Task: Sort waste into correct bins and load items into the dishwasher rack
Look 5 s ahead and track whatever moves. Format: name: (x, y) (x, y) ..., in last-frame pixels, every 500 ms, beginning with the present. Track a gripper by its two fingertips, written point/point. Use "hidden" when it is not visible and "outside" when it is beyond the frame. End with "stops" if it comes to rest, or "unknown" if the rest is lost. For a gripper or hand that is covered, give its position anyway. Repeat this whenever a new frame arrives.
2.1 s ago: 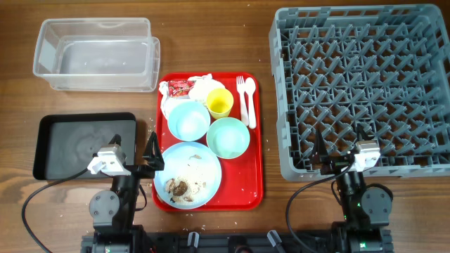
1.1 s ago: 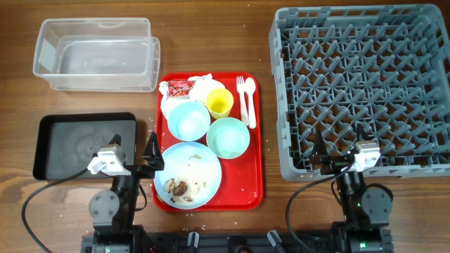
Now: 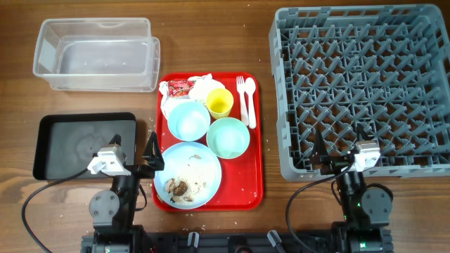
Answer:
robot's left gripper: (118, 136)/(152, 133) (136, 134)/(165, 137) (161, 134)/(180, 155) (144, 116)/(172, 113) (195, 140)/(231, 140) (209, 147)/(228, 146) (213, 131)/(225, 129) (229, 145)/(245, 145) (234, 155)/(253, 160) (231, 148)/(246, 154) (233, 148)/(246, 154)

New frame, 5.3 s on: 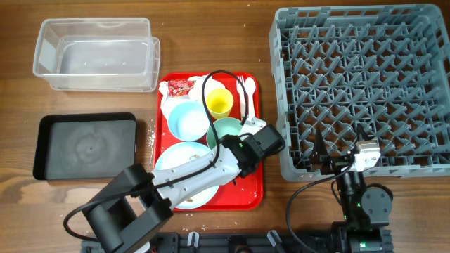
robot's left gripper: (234, 147)/(246, 153) (237, 140)/(253, 146) (222, 123)/(247, 125) (214, 121)/(251, 122) (219, 125)/(254, 126) (211, 112)/(239, 111) (156, 101)/(180, 90) (148, 113)/(171, 101) (170, 105)/(191, 94) (194, 110)/(215, 103) (164, 114)/(185, 105)

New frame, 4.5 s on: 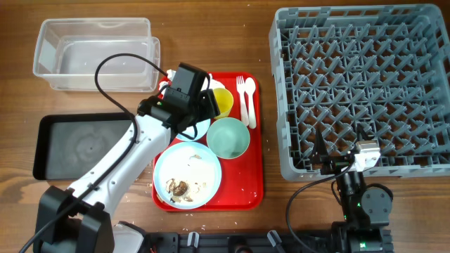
robot's left gripper: (194, 110)/(215, 103) (164, 114)/(185, 105) (142, 139)/(169, 124) (145, 164)/(175, 148) (149, 171)/(182, 157) (155, 181)/(189, 170) (144, 186)/(177, 174) (141, 183)/(171, 171) (133, 177)/(166, 162) (137, 169)/(171, 156) (162, 144)/(199, 136)

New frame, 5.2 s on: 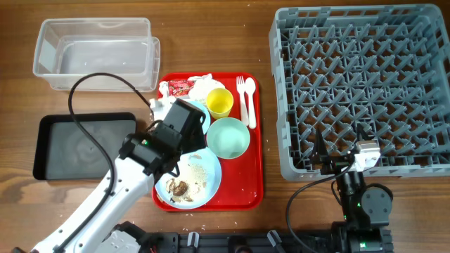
robot's left gripper: (160, 140)/(195, 132) (140, 131)/(169, 116) (148, 129)/(175, 113) (150, 130)/(178, 114) (160, 132)/(187, 118) (158, 126)/(183, 115) (156, 127)/(182, 116) (150, 131)/(179, 118) (145, 139)/(179, 124) (118, 139)/(149, 117) (116, 139)/(147, 117)
robot's right gripper: (319, 130)/(357, 127) (319, 130)/(357, 127) (319, 130)/(357, 127) (319, 130)/(357, 127) (319, 130)/(357, 127) (319, 130)/(357, 127) (319, 130)/(357, 127) (319, 130)/(357, 127) (319, 130)/(357, 127) (319, 130)/(357, 127) (331, 124)/(324, 131)

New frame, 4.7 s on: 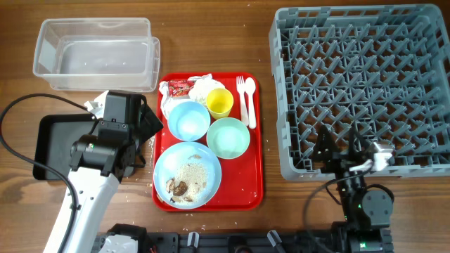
robot's left gripper: (116, 139)/(147, 117) (117, 139)/(148, 117) (117, 139)/(148, 117) (117, 139)/(148, 117) (126, 139)/(156, 118) (103, 157)/(123, 125) (93, 172)/(110, 138) stops
robot's right gripper: (323, 127)/(350, 129) (333, 128)/(326, 126) (308, 89)/(324, 87) (263, 90)/(292, 82) (220, 100)/(252, 88) (219, 88)/(253, 86) (201, 95)/(224, 89) (194, 95)/(214, 92) (196, 95)/(218, 93) (188, 89)/(224, 88) (193, 92)/(229, 90)

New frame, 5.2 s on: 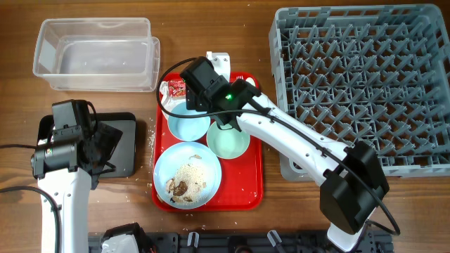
robot's right gripper: (196, 92)/(231, 91) (197, 93)/(232, 91) (197, 94)/(233, 91) (192, 78)/(232, 73) (188, 82)/(228, 81) (186, 89)/(223, 88) (189, 92)/(212, 91) (195, 99)/(214, 99) (199, 98)/(214, 98) (205, 100)/(213, 100) (210, 100)/(210, 100)

